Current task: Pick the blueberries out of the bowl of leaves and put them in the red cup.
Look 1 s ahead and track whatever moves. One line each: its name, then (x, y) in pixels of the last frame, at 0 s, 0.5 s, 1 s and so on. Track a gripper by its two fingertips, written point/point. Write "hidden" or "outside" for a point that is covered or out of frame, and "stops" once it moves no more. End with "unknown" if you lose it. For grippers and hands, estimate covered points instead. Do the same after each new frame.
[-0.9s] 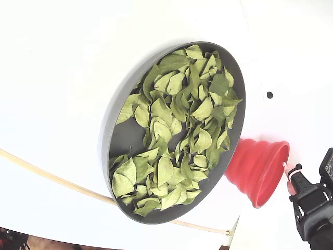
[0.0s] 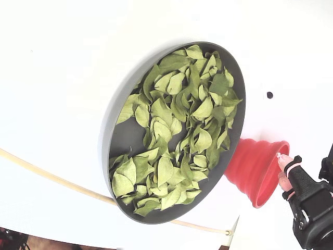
gripper: (280, 169)/(279, 162) (274, 172)/(275, 164) (275, 177)/(278, 168)

